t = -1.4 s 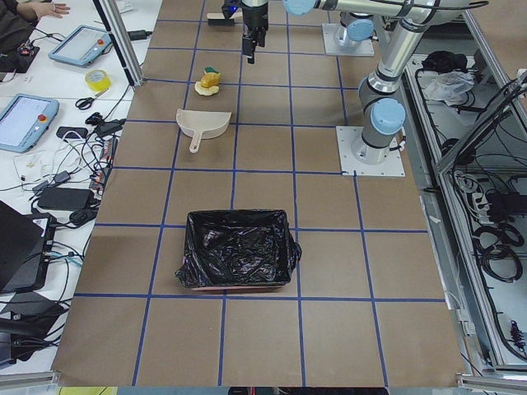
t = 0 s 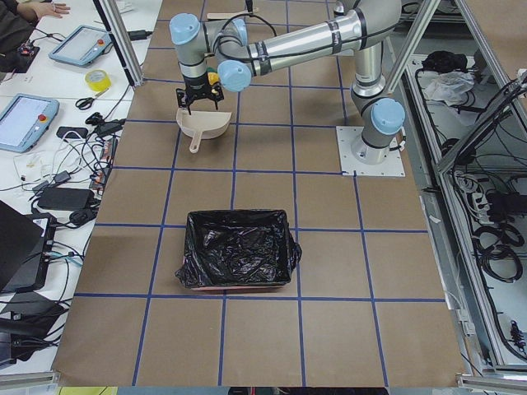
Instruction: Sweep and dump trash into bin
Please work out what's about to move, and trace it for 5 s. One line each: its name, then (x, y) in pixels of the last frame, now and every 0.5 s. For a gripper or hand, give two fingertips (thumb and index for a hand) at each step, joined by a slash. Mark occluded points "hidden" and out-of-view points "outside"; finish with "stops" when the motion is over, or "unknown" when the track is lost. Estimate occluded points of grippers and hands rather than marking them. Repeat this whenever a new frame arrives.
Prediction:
hand brush with black bristles: (228, 17) (228, 17) (228, 17) (227, 17) (226, 17) (222, 15) (224, 26) (224, 38) (223, 49) (221, 55) (219, 59)
robot's left gripper: (191, 114)/(215, 110) (180, 123)/(204, 124) (179, 135)/(201, 136) (182, 142)/(203, 142) (185, 145)/(204, 144) (189, 146)/(200, 146) (191, 145)/(199, 145) stops
robot's right gripper: (251, 19)/(250, 10) (250, 21)/(249, 12) (250, 21)/(249, 13) (250, 20)/(250, 17) (247, 18)/(247, 15) (244, 21)/(244, 18) (246, 30)/(246, 25) (251, 40)/(252, 35) (248, 56)/(249, 51) (245, 61)/(246, 56) (243, 65)/(244, 60)

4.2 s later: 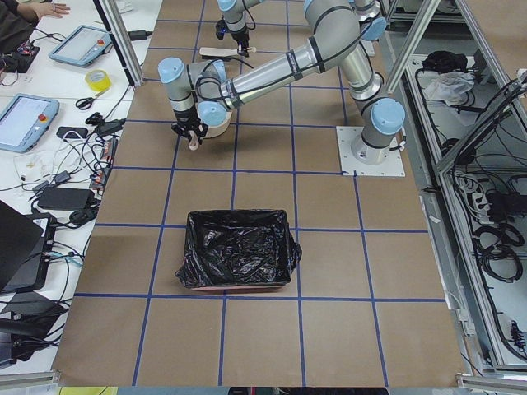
hand brush with black bristles: (222, 53) (220, 56) (218, 61) (216, 66) (214, 71) (213, 78) (214, 85) (215, 85) (214, 81) (214, 74) (213, 63)
robot's right gripper: (246, 58)/(247, 54) (244, 62)/(245, 58) (243, 66)/(244, 62) (242, 71)/(243, 67) (240, 78)/(241, 73) (241, 84)/(242, 80) (239, 95)/(240, 91) (238, 105)/(239, 101) (234, 105)/(236, 102) (232, 99)/(233, 95) (234, 85)/(235, 81)

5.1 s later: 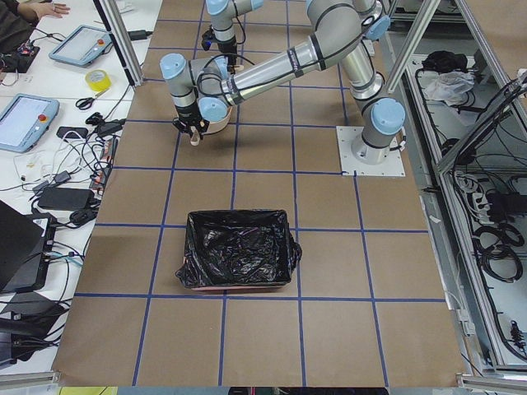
beige dustpan: (203, 118) (202, 116) (205, 122) (209, 130) (219, 156) (230, 183) (236, 207) (237, 230) (239, 252) (237, 256) (235, 258)
hand brush with black bristles: (213, 60) (212, 38) (219, 26) (227, 15) stops
orange-yellow toy potato: hidden hidden hidden (221, 123) (233, 148) (245, 174) (254, 199) (257, 221) (261, 244) (259, 249) (257, 252)
pale yellow curved bread piece: hidden hidden hidden (213, 133) (222, 158) (231, 185) (236, 209) (236, 231) (236, 252) (232, 256) (228, 259)
green and yellow sponge: hidden hidden hidden (211, 120) hidden hidden hidden hidden (241, 238) (238, 241) (234, 244)
robot's left gripper: (194, 139)/(201, 139) (193, 138)/(201, 137) (195, 143)/(203, 142) (202, 160)/(211, 159) (211, 192)/(221, 191) (217, 222)/(228, 223) (214, 250)/(226, 253) (211, 275)/(222, 279) (207, 280)/(218, 284) (198, 278)/(208, 283) (192, 283)/(202, 288)
robot's right gripper: (233, 78)/(235, 73) (234, 44)/(235, 40) (244, 24)/(245, 21) (249, 16)/(249, 12) stops

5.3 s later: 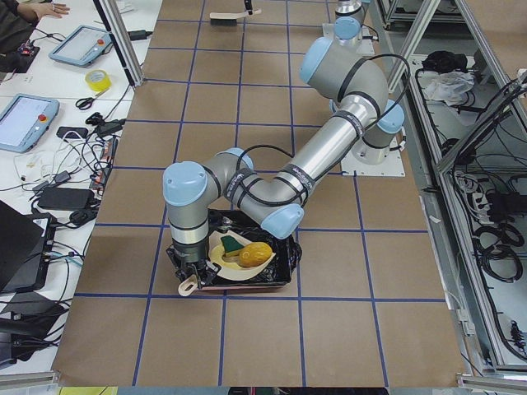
beige dustpan: (234, 259) (236, 257) (238, 255) (238, 251) (235, 238) (233, 225) (220, 192) (206, 160) (198, 138) (194, 127) (197, 121)
orange-yellow toy potato: (255, 254) (257, 249) (260, 242) (266, 232) stops
pale yellow curved bread piece: (226, 260) (230, 253) (237, 242) (250, 230) stops
green and yellow sponge: (231, 246) (237, 239) (242, 236) (247, 238) stops
robot's left gripper: (191, 282)/(201, 287) (194, 274)/(205, 280) (197, 266)/(207, 272) (198, 263)/(208, 269) (197, 261)/(207, 267) (189, 234)/(198, 240) (185, 199)/(195, 204) (183, 175)/(193, 177) (178, 158)/(187, 159) (177, 148)/(185, 148) (184, 140)/(192, 140)
robot's right gripper: (250, 17)/(250, 13) (250, 18)/(250, 11) (250, 17)/(249, 10) outside outside outside outside outside outside stops

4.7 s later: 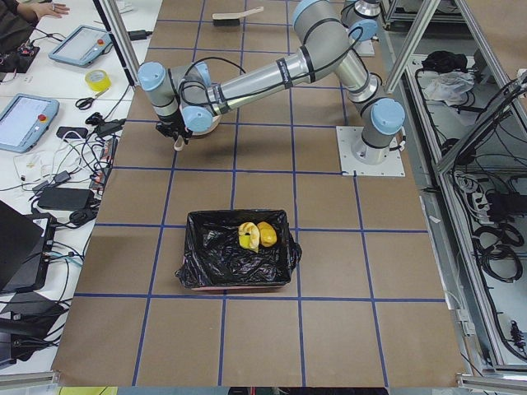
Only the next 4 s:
human hand: (65, 5)/(70, 8) (65, 5)/(70, 8) (61, 3)/(69, 7) (56, 2)/(67, 6) (53, 1)/(66, 5) outside outside outside outside
robot's left gripper: (179, 142)/(187, 143) (187, 140)/(195, 140) (187, 141)/(196, 141) (179, 135)/(200, 135) (189, 111)/(212, 107) (205, 73)/(226, 64) (218, 54)/(233, 40) (238, 51)/(243, 34) (246, 49)/(249, 32)

